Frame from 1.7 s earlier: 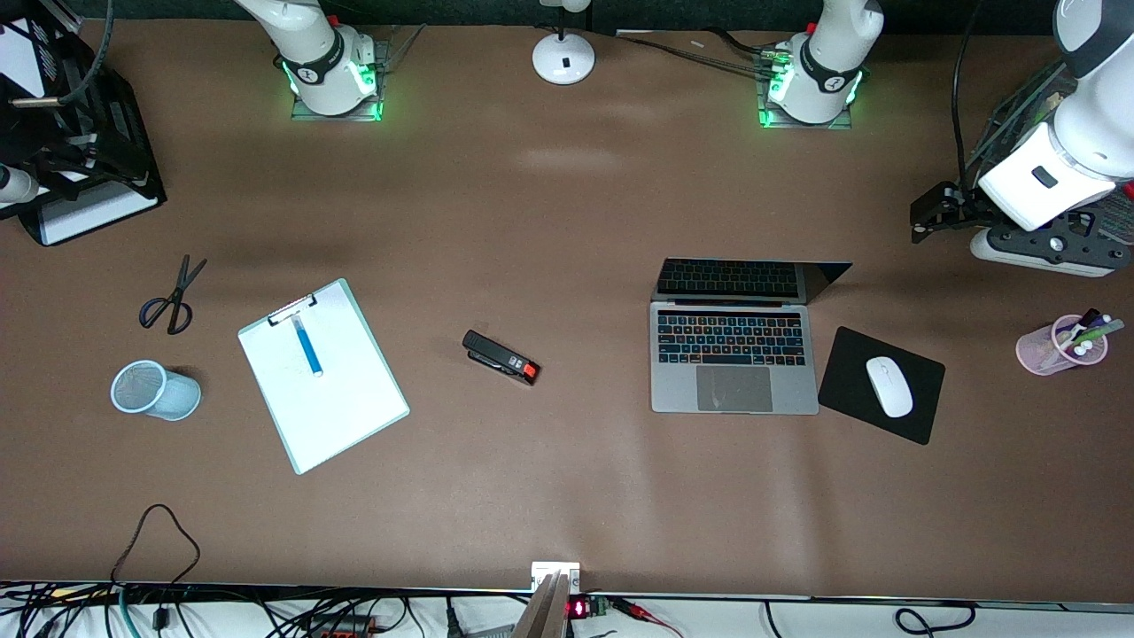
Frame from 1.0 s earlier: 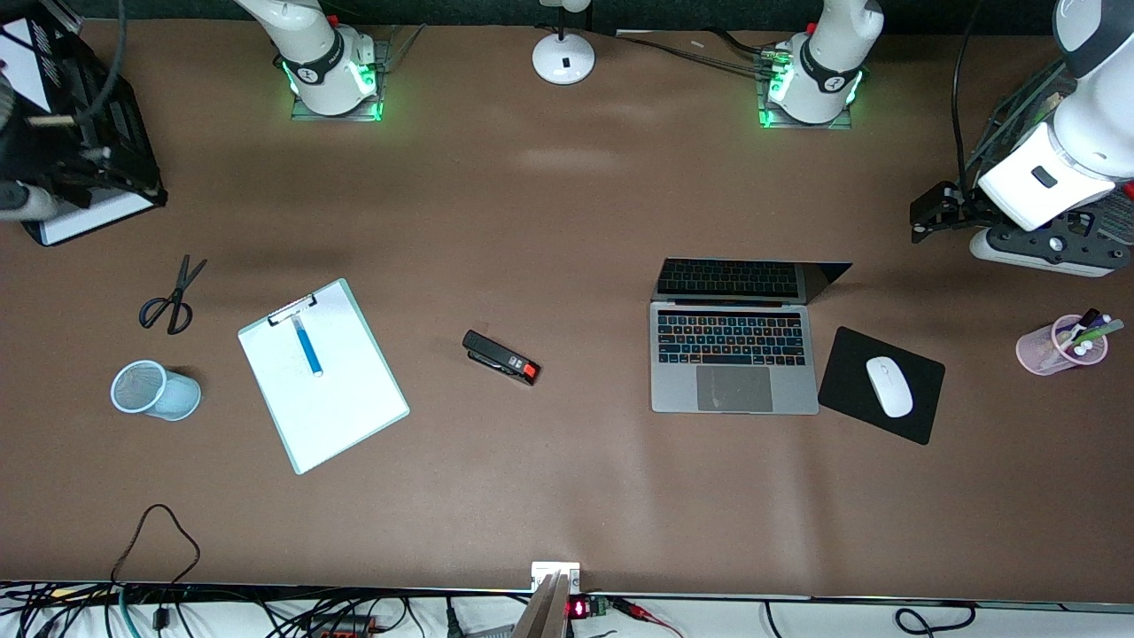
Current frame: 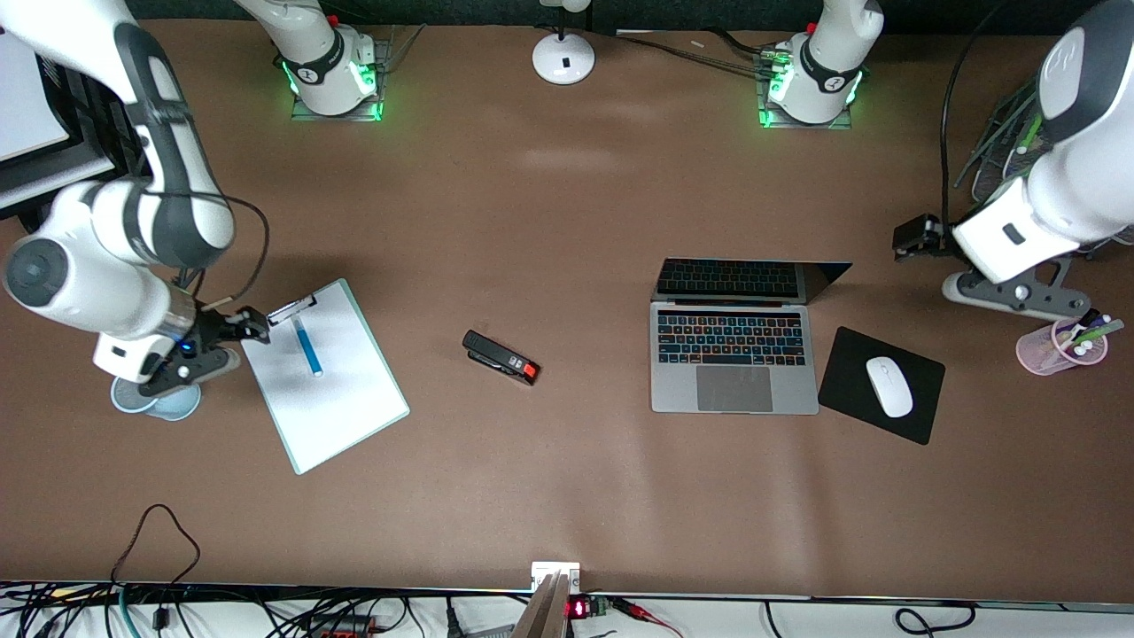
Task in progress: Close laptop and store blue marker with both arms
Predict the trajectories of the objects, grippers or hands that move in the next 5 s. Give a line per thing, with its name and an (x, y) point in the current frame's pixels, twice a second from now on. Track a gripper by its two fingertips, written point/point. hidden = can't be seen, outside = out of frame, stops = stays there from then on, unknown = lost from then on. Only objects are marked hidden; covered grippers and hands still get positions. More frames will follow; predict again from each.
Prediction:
blue marker: (307, 344) (307, 344) (307, 344) (307, 344) (307, 344) (271, 353) (217, 366) (159, 380) (126, 390) (133, 386) (134, 380)
robot's left gripper: (898, 256)/(966, 269) (901, 267)/(941, 274) (904, 244)/(905, 245) (839, 201)/(839, 201) (792, 190)/(793, 190) (777, 228)/(778, 228) (759, 268)/(760, 268) (754, 310)/(755, 310) (763, 352)/(764, 352) (747, 368)/(748, 368) (732, 376)/(733, 376)
robot's right gripper: (224, 358)/(264, 342) (266, 371)/(295, 358) (295, 373)/(315, 362) (299, 375)/(316, 365) (305, 375)/(317, 368) (296, 385)/(304, 381) (237, 390)/(246, 384) (185, 392)/(193, 383) (134, 399)/(141, 388) (138, 394)/(144, 384) (137, 387)/(142, 377)

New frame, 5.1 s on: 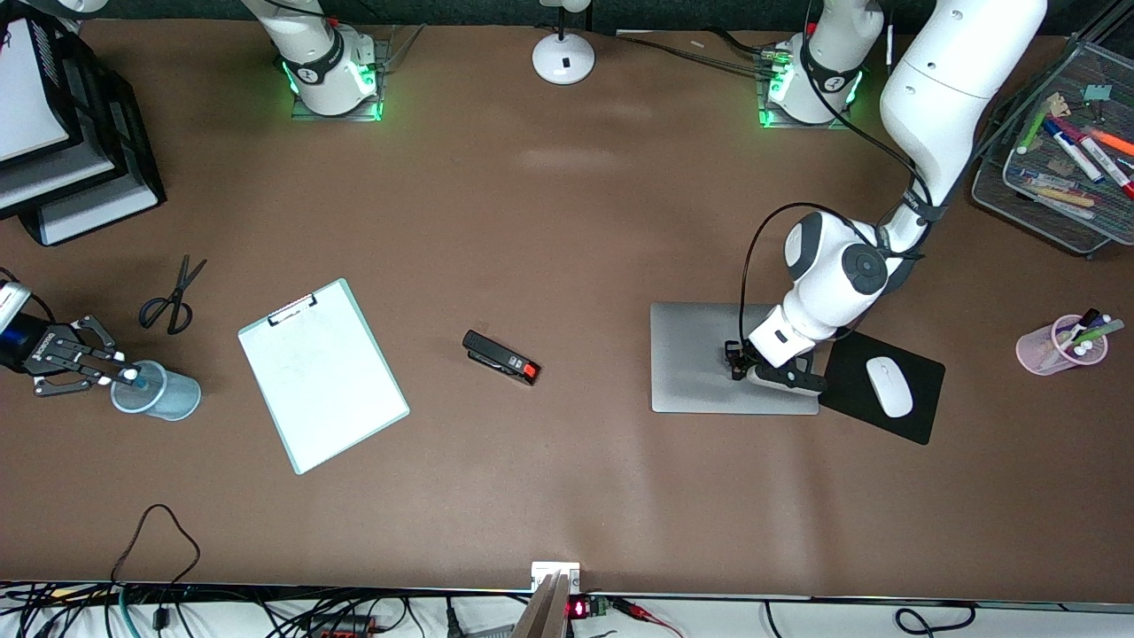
blue marker: (135, 379) (156, 391) stops
robot's left gripper: (732, 377)/(733, 377) (734, 381)/(738, 382) (780, 352)/(786, 354) (845, 298)/(851, 300) (860, 287)/(900, 300) (877, 285)/(945, 304) (900, 278)/(970, 290) (909, 255)/(978, 265) stops
robot's right gripper: (136, 385)/(141, 375) (133, 391)/(145, 372) (114, 404)/(139, 352) (104, 391)/(134, 347) (89, 332)/(137, 301) (83, 258)/(145, 246) (94, 206)/(166, 203) (87, 188)/(162, 185) stops

